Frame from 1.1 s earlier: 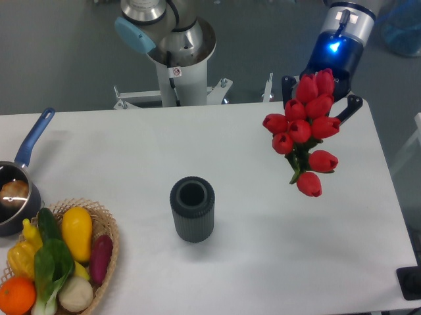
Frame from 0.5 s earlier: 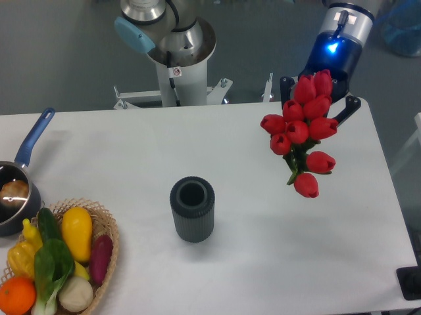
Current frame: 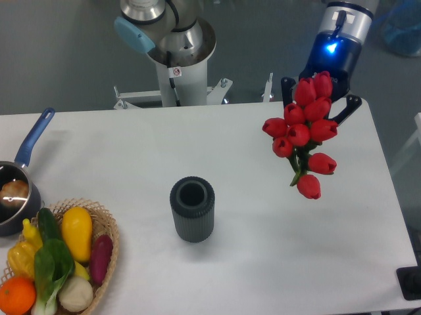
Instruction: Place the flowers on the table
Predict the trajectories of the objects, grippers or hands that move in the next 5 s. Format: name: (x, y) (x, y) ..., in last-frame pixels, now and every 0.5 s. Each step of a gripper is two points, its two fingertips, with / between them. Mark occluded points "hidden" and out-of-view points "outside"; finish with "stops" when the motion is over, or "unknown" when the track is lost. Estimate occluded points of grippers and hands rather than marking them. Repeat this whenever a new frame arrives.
red tulip bouquet: (305, 133) (302, 136) (293, 151) (279, 166) (268, 177) (264, 178) (261, 181) (250, 190) stops
gripper: (313, 147)/(293, 140) (316, 141)/(297, 136) (313, 146)/(296, 140) (291, 168)/(277, 160) (275, 174)/(263, 166) (276, 174)/(264, 165) (271, 178)/(259, 168) (274, 183)/(256, 168) (286, 186)/(258, 163) (294, 182)/(265, 160) (299, 171)/(270, 149)

